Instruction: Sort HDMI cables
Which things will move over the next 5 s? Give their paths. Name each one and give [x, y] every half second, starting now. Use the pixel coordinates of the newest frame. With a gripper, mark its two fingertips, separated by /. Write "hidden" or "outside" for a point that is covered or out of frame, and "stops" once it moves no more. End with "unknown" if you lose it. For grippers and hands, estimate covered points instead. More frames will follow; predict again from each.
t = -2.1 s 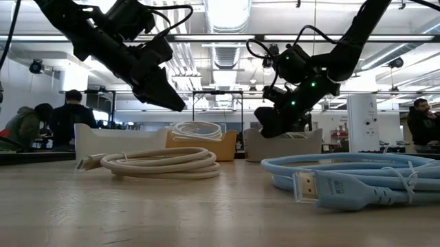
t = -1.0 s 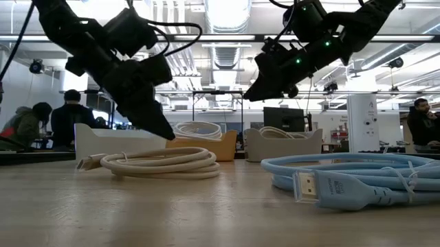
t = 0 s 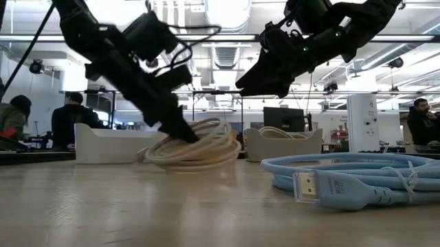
beige coiled HDMI cable: [192, 145] [216, 122] [223, 111] [229, 114] [231, 116] [237, 117] [255, 110] [269, 110] [276, 120] [284, 130] [284, 136]
robot's left gripper: [195, 140]/[195, 140] [215, 105]/[215, 106] [217, 96]/[218, 97] [221, 90]/[222, 90] [228, 85]/[228, 85] [224, 86]/[227, 87] [216, 87]/[222, 90] [210, 97]/[215, 101] stops
robot's right gripper: [236, 86]/[239, 93] [235, 85]/[239, 91] [235, 86]/[239, 91] [242, 98]/[248, 99] [245, 101]/[245, 101] [243, 96]/[243, 96] [259, 93]/[260, 92] [277, 72]/[277, 71] [281, 100]/[282, 100] [292, 121]/[293, 121] [288, 122]/[293, 120]

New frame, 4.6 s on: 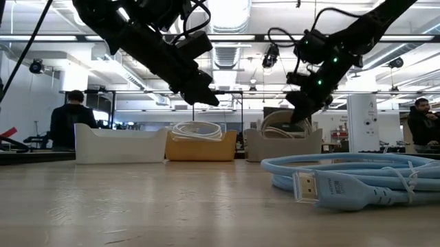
light blue coiled HDMI cable: [361, 180] [361, 180] [361, 180] [361, 180] [361, 180] [324, 169] [279, 155] [254, 148] [238, 144] [232, 144] [216, 137]
robot's left gripper: [210, 97]/[215, 102] [210, 98]/[215, 102] [210, 97]/[215, 102] [210, 97]/[215, 102] [210, 98]/[215, 102] [209, 100]/[213, 104] [216, 104]/[221, 105] [226, 103]/[230, 99] [220, 124]/[226, 121] [217, 144]/[223, 142] [218, 140]/[219, 140]
robot's right gripper: [291, 125]/[293, 124] [287, 114]/[292, 113] [279, 89]/[279, 93] [308, 80]/[296, 96] [337, 171]/[324, 176] [319, 171]/[310, 171] [266, 141]/[266, 141] [252, 125]/[252, 125] [242, 120]/[242, 120] [237, 121]/[237, 121] [237, 123]/[238, 120]

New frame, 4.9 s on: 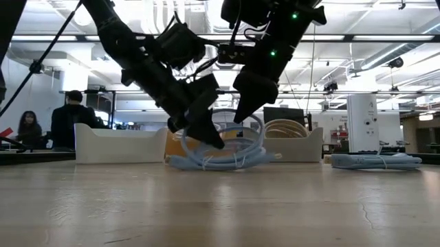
light blue coiled HDMI cable: [223, 144] [188, 108] [152, 89] [126, 106] [119, 126] [119, 131] stops
light blue coiled HDMI cable: [375, 161] [375, 161] [375, 161] [375, 161] [375, 161] [375, 161] [375, 161] [375, 161] [372, 161] [366, 162] [297, 125]
robot's left gripper: [218, 145]/[219, 145] [189, 121]/[189, 121] [147, 74]/[147, 75] [119, 100]/[120, 100] [109, 120]/[112, 121] [106, 116]/[115, 121] [109, 100]/[118, 104] [111, 88]/[120, 91] [112, 88]/[121, 91] [116, 86]/[125, 88] [139, 86]/[146, 82]
robot's right gripper: [237, 122]/[237, 120] [239, 126]/[242, 121] [238, 126]/[242, 121] [239, 126]/[241, 121] [239, 126]/[241, 121] [239, 126]/[242, 121] [278, 124]/[281, 119] [307, 141]/[310, 137] [346, 162]/[354, 161] [340, 177]/[345, 176] [283, 124]/[283, 124]

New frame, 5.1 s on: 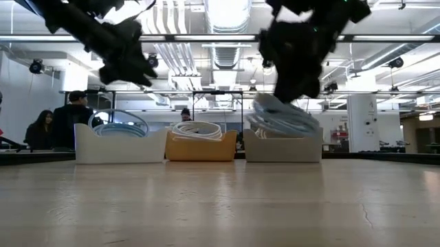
light blue coiled HDMI cable: [283, 117] [214, 96] [216, 90] [219, 84] [221, 77] [224, 69] [225, 64] [225, 63] [225, 60] [226, 59] [219, 61]
robot's left gripper: [148, 83]/[154, 77] [180, 93]/[182, 82] [191, 96]/[192, 84] [197, 85]/[197, 74] [199, 79]/[198, 68] [203, 70]/[200, 58] [204, 71]/[202, 59] [206, 63]/[204, 51] [205, 66]/[203, 55] [207, 61]/[205, 50] [210, 51]/[207, 40]
robot's right gripper: [270, 112]/[270, 112] [206, 98]/[206, 98] [205, 109]/[205, 109] [208, 101]/[208, 101] [208, 86]/[208, 86] [209, 72]/[209, 72] [219, 73]/[219, 73] [212, 69]/[212, 69] [213, 68]/[214, 68] [217, 61]/[217, 61] [201, 60]/[201, 60]

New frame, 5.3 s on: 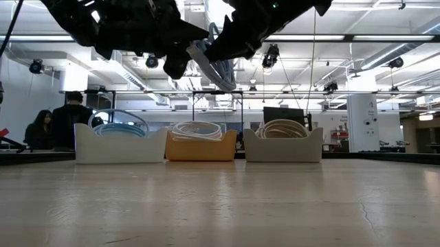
light blue coiled HDMI cable: [118, 134] [118, 134] [118, 134] [118, 134] [118, 134] [118, 135] [117, 136] [114, 136] [111, 136] stops
light blue coiled HDMI cable: [214, 58] [214, 56] [209, 58] [204, 60] [156, 72] [138, 92] [128, 114] [124, 122] [122, 126] stops
white plastic bin: [121, 145] [121, 145] [121, 145] [121, 145] [121, 145] [121, 145] [120, 145] [116, 145] [111, 145] [107, 145] [107, 145]
robot's left gripper: [210, 48]/[207, 35] [209, 42]/[204, 28] [211, 41]/[209, 31] [208, 48]/[207, 46] [161, 57]/[161, 55] [144, 79]/[144, 77] [133, 101]/[133, 98] [132, 107]/[132, 105] [131, 116]/[133, 113] [126, 122]/[132, 119] [126, 114]/[134, 110]
robot's right gripper: [202, 62]/[202, 62] [202, 62]/[202, 62] [200, 59]/[200, 59] [206, 64]/[208, 66] [213, 73]/[215, 73] [213, 73]/[215, 74] [216, 78]/[218, 78] stops

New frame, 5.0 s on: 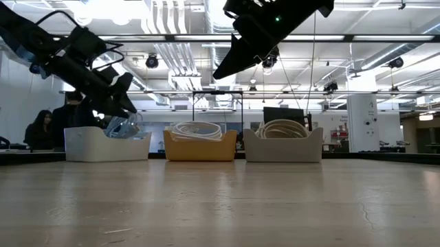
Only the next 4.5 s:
robot's left gripper: [126, 114]/[134, 110] [123, 109]/[131, 106] [115, 117]/[123, 115] [109, 118]/[118, 117] [143, 92]/[148, 87] [154, 85]/[156, 78] stops
robot's right gripper: [215, 77]/[217, 77] [215, 77]/[217, 77] [215, 77]/[217, 77] [215, 77]/[217, 77] [216, 78]/[218, 79] [268, 79]/[266, 84] outside/[427, 77] outside outside outside

